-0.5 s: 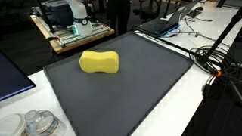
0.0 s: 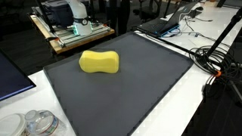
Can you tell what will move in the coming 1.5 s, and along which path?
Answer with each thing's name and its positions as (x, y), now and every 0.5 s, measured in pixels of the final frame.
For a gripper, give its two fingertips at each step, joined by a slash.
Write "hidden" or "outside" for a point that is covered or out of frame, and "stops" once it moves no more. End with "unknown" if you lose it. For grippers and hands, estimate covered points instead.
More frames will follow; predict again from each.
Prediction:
gripper: (109, 7)/(118, 7) (115, 7)/(125, 7) (112, 13)/(124, 11) (92, 19)/(109, 14)

